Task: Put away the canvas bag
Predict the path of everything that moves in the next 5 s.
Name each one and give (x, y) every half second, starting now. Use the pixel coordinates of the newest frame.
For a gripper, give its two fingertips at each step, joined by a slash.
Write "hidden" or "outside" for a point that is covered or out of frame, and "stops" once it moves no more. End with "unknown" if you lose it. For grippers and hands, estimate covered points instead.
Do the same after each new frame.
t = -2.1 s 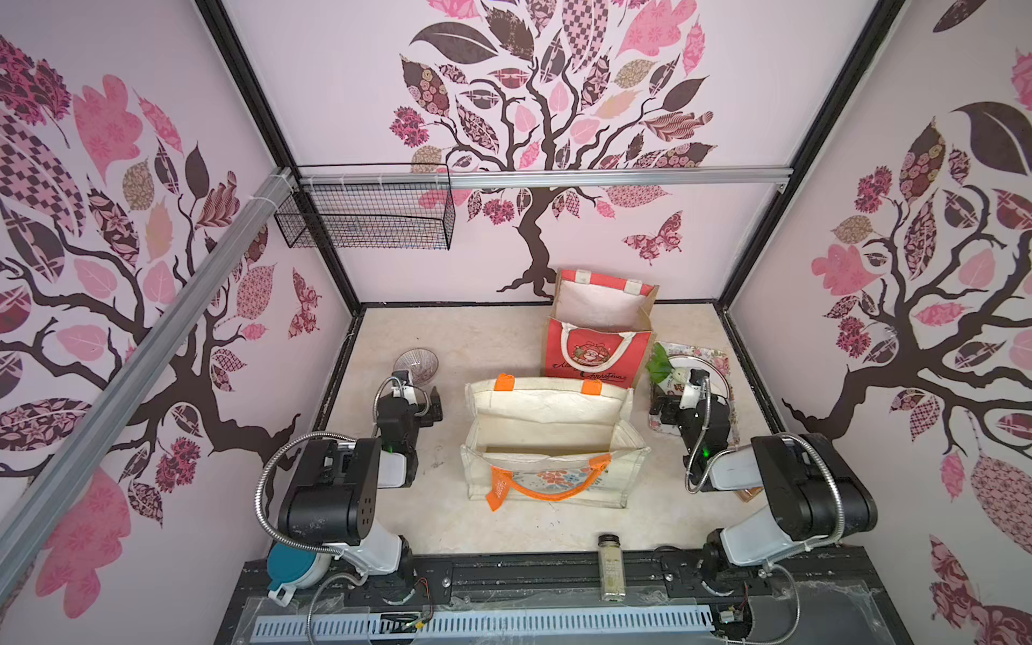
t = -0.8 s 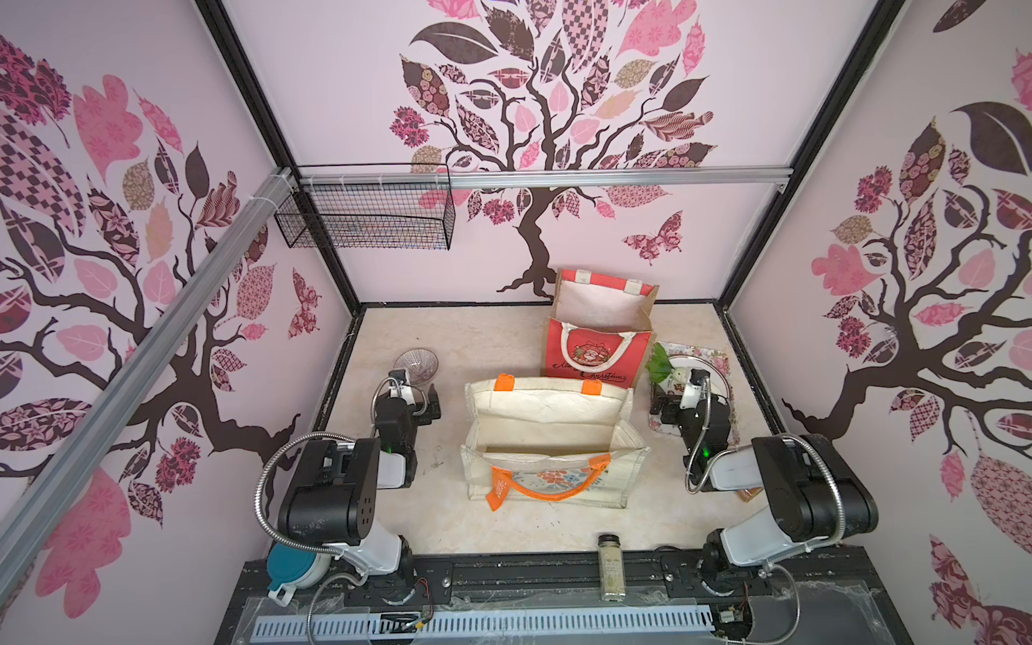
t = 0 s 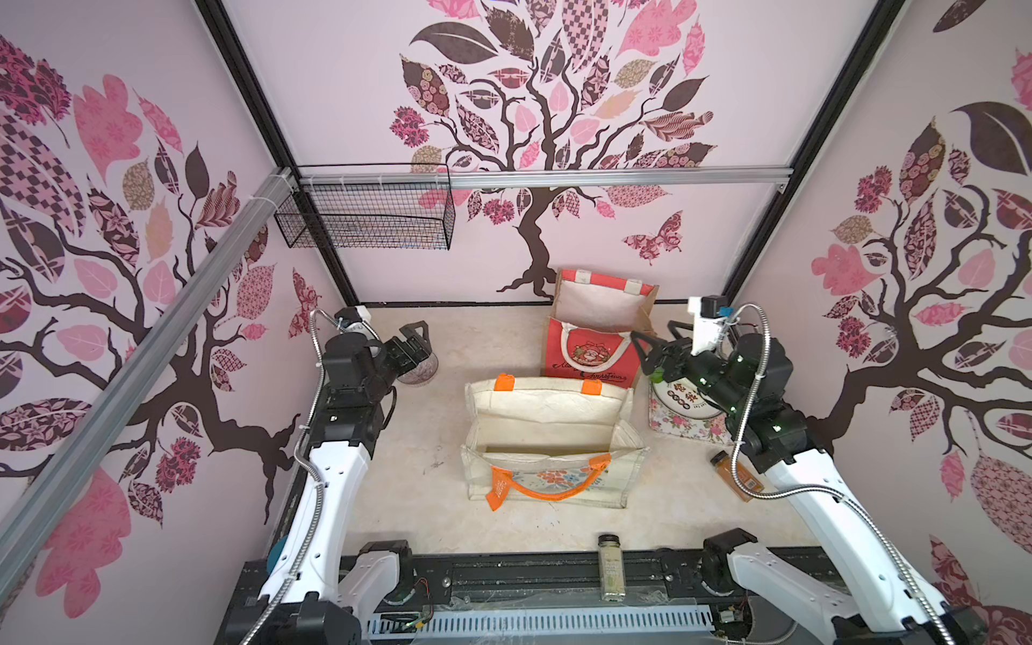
cream canvas bag with orange handles: (553, 443) (553, 443) (558, 440) (563, 437) (574, 431) stops
robot's left gripper: (393, 344)/(426, 325) (416, 383)/(451, 372) (429, 395)/(460, 384) (440, 398)/(466, 392) (469, 404)/(488, 410) (495, 420)/(519, 448) (512, 428)/(528, 457) (520, 428)/(525, 436) (522, 429)/(523, 431) (506, 414)/(520, 429) (489, 353)/(506, 366)
robot's right gripper: (630, 342)/(666, 328) (511, 459)/(535, 414) (483, 488)/(499, 453) (495, 462)/(497, 457) (517, 462)/(527, 438) (538, 476)/(549, 441) (549, 475)/(560, 441) (545, 466)/(556, 432) (535, 447)/(543, 423) (537, 433)/(539, 428) (536, 436)/(537, 432)

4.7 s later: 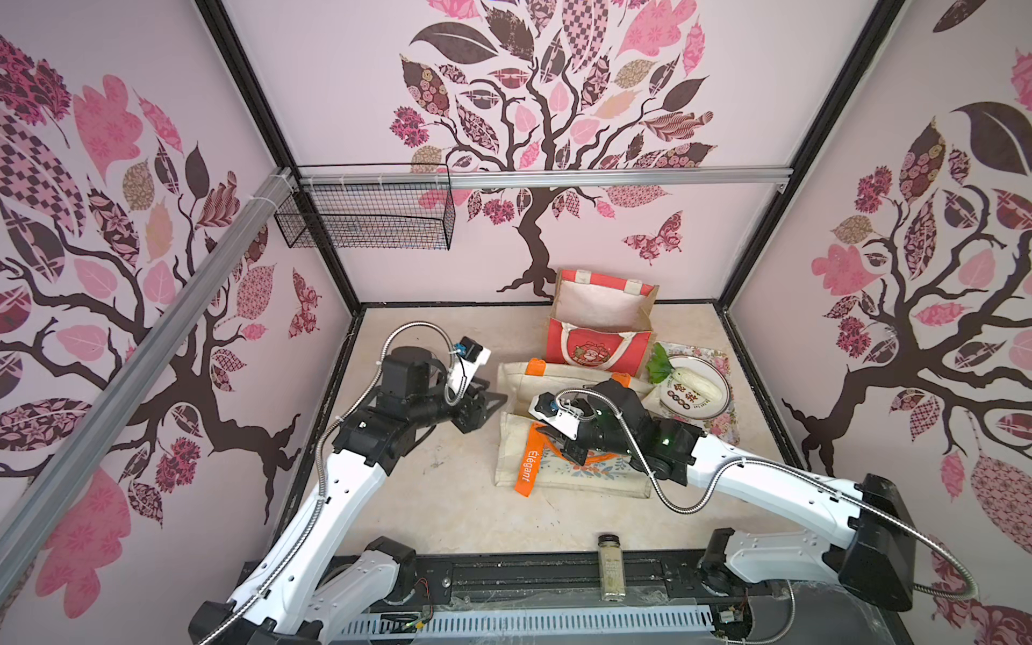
robot's left gripper: (491, 384)/(507, 398) (500, 359)/(514, 372) (513, 364)/(524, 377) (483, 345)/(500, 355) (513, 371)/(528, 383) (515, 391)/(526, 404) (509, 402)/(525, 421) (510, 411)/(516, 418) (515, 411)/(516, 413) (508, 403)/(509, 405) (504, 403)/(506, 405)
robot's right gripper: (537, 433)/(538, 429) (536, 436)/(537, 432) (536, 434)/(537, 431) (537, 437)/(538, 433) (537, 438)/(538, 434) (536, 431)/(537, 428) (535, 427)/(537, 420) (528, 432)/(542, 394) (524, 424)/(532, 387) (530, 408)/(536, 380) (534, 413)/(536, 386)

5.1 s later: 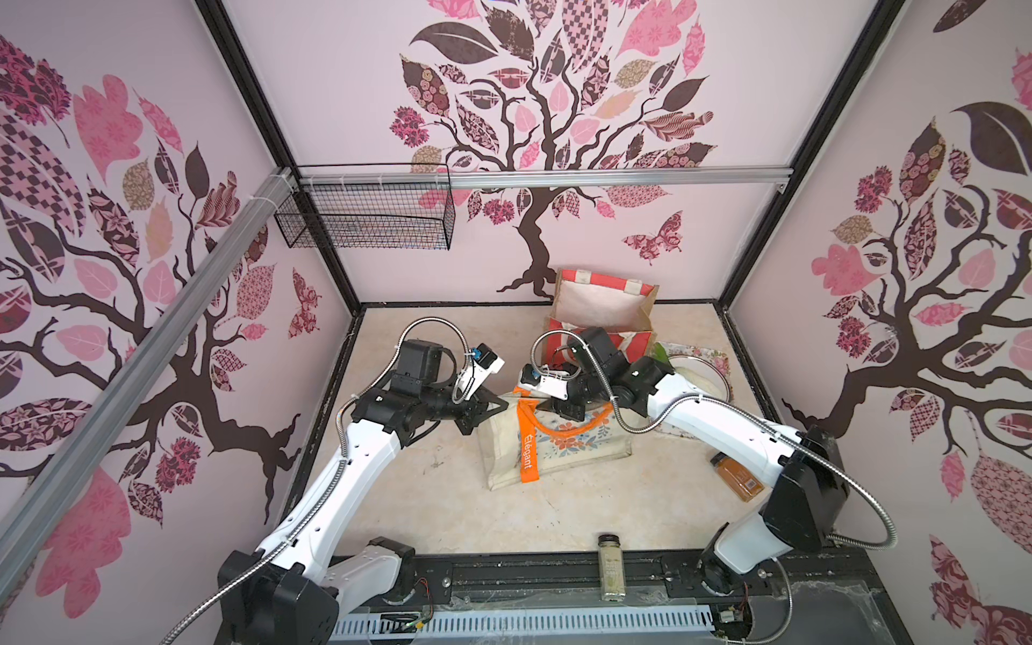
robot's left gripper: (504, 403)/(506, 405) (504, 399)/(505, 401) (502, 398)/(505, 402) (498, 397)/(517, 419) (508, 399)/(513, 406) (503, 400)/(505, 402) (507, 410)/(508, 412) (504, 409)/(505, 411) (501, 406)/(503, 408) (493, 395)/(506, 409) (522, 377)/(540, 406)
robot's right gripper: (540, 409)/(542, 393) (560, 404)/(565, 379) (561, 403)/(572, 367) (577, 390)/(600, 354) (583, 399)/(604, 363) (534, 405)/(539, 363) (534, 408)/(535, 380) (549, 403)/(550, 379) (560, 394)/(562, 378) (564, 391)/(565, 387) (565, 398)/(566, 393)

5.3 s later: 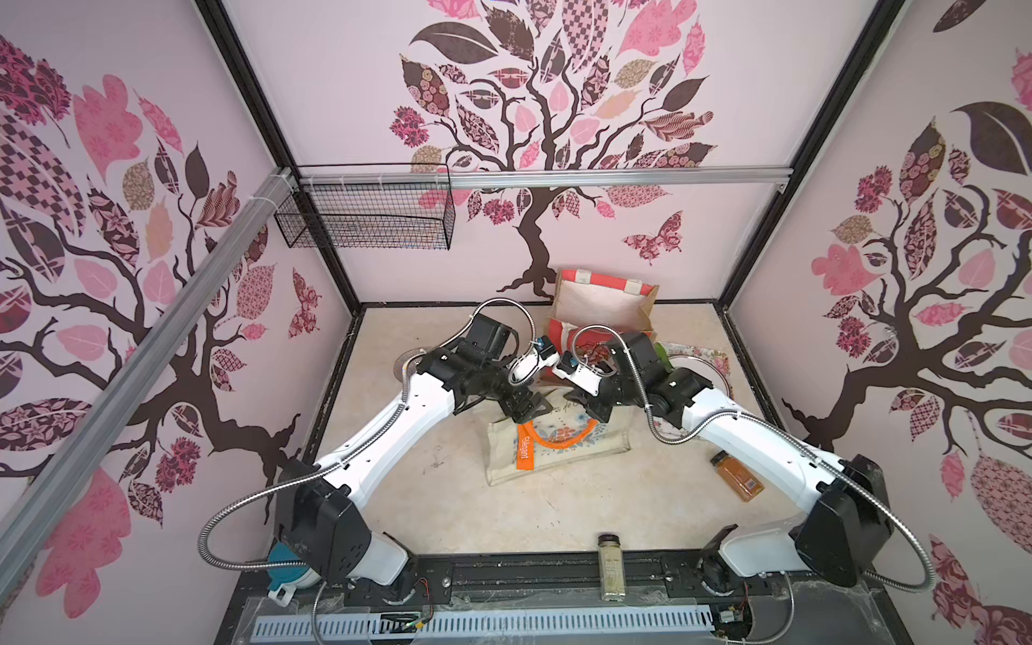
cream canvas bag with orange handles: (556, 432) (547, 435) (538, 438) (530, 443) (528, 441) (525, 441) (523, 442) (523, 442) (523, 442) (520, 441) (513, 441)
robot's left gripper: (534, 383)/(551, 410) (548, 392)/(548, 394) (527, 406)/(528, 408) (519, 405)/(520, 407) (518, 405)/(519, 407) (515, 394)/(526, 416) (535, 402)/(543, 421) (543, 407)/(544, 408) (552, 410)/(557, 423) (549, 411)/(550, 412) (537, 416)/(538, 417)
robot's right gripper: (564, 400)/(566, 395) (562, 414)/(573, 384) (577, 398)/(601, 357) (582, 423)/(603, 385) (584, 431)/(598, 404) (576, 416)/(578, 411) (573, 415)/(574, 413) (571, 421)/(577, 409) (569, 421)/(573, 413) (570, 424)/(586, 395) (570, 415)/(586, 376)

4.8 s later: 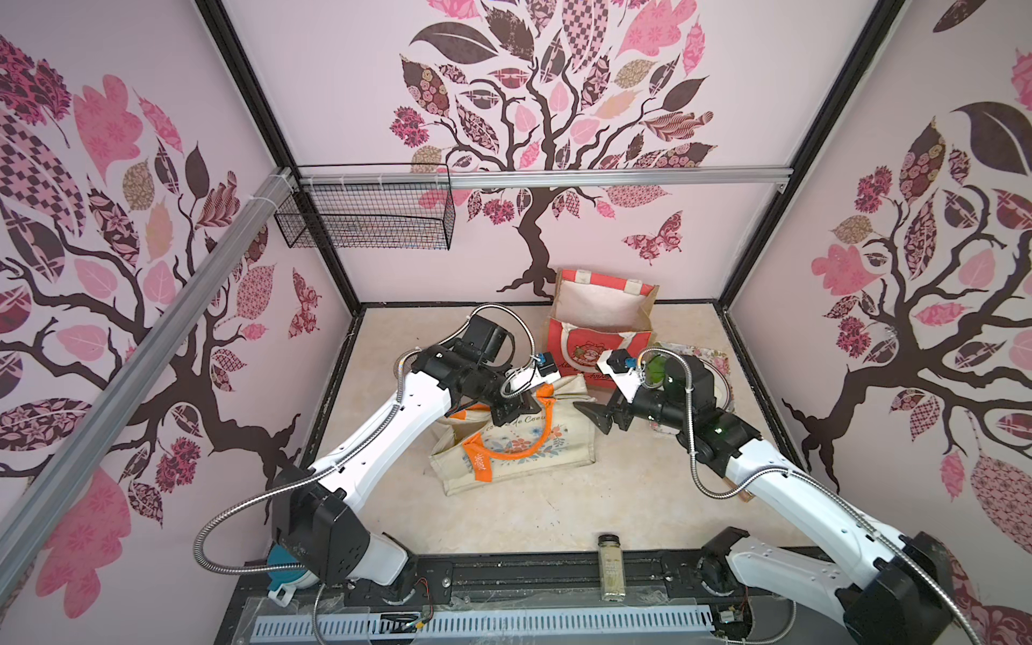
robot's left gripper: (538, 408)/(538, 410) (538, 416)/(538, 418) (537, 411)/(538, 413) (552, 386)/(561, 422) (566, 412)/(567, 417) (563, 403)/(564, 407) (556, 389)/(558, 393) (556, 385)/(558, 388) (562, 394)/(564, 398) stops
robot's right gripper: (575, 409)/(595, 372) (566, 422)/(575, 389) (571, 413)/(572, 410) (574, 419)/(574, 416) (576, 422)/(577, 420) (572, 435)/(584, 401) (576, 422)/(578, 418) (572, 443)/(587, 410) (570, 433)/(586, 403) (577, 420)/(579, 417) (577, 432)/(585, 419)

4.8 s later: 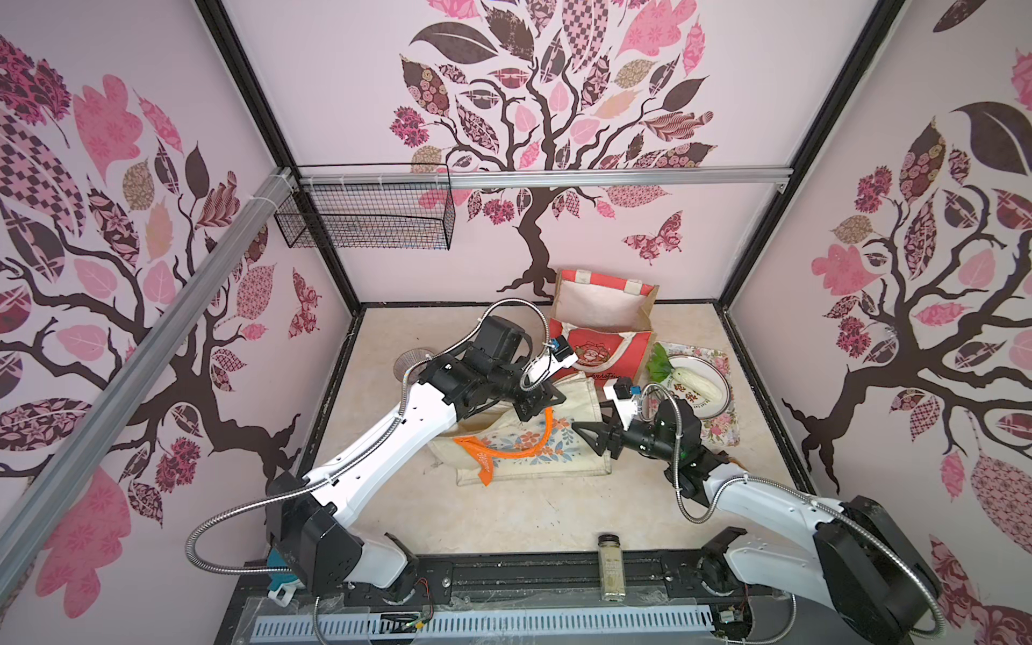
robot's right gripper: (574, 431)/(586, 411) (581, 426)/(582, 425) (576, 440)/(596, 418) (586, 436)/(612, 422) (590, 453)/(614, 440) (576, 460)/(587, 443) (581, 451)/(581, 451) (592, 443)/(612, 421) (572, 431)/(583, 403) (577, 432)/(579, 427) (576, 438)/(585, 423)

